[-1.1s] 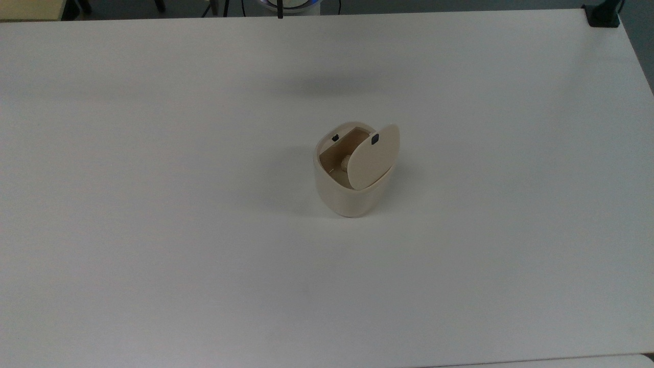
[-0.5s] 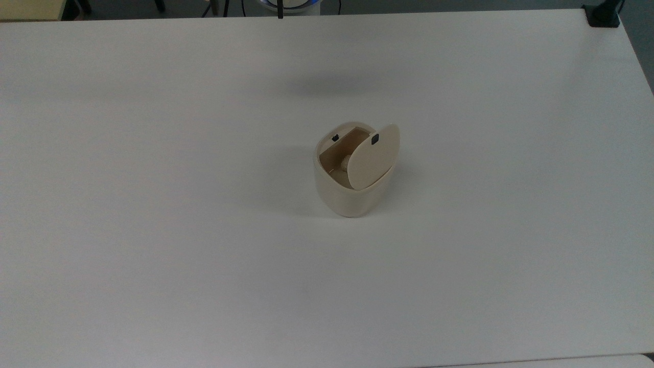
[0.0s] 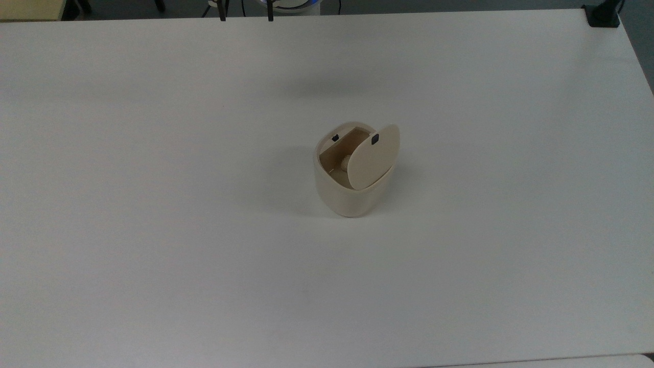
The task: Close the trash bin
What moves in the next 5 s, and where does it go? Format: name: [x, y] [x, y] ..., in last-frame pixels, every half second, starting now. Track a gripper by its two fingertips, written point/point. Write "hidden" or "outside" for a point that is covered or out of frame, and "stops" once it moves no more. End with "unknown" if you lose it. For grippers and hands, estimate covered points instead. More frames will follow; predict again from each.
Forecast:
beige trash bin lid: [373, 157] [373, 157] [373, 157] [373, 157] [373, 157] [371, 157] [364, 154] [359, 154] stops
gripper: [228, 20]/[271, 20] [249, 23]/[250, 23] [271, 44]/[272, 44] [351, 96]/[351, 96] [397, 137]/[398, 137] [389, 146]/[389, 146] [368, 134]/[368, 134] [347, 144]/[348, 144] [343, 153]/[343, 153] [342, 153]/[343, 153] [336, 141]/[337, 141]

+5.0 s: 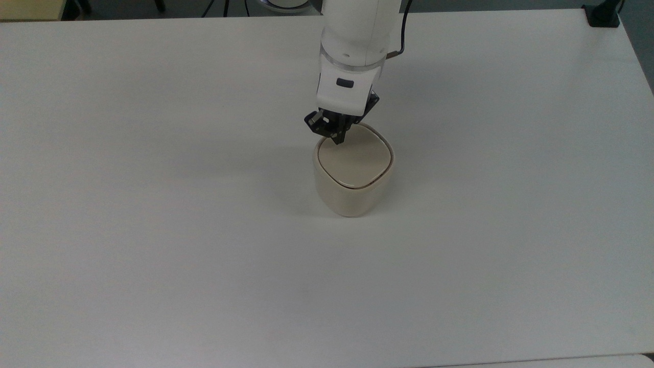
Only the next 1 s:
gripper: [337, 142]/[338, 142] [294, 86]/[296, 86] [239, 34]/[255, 35]

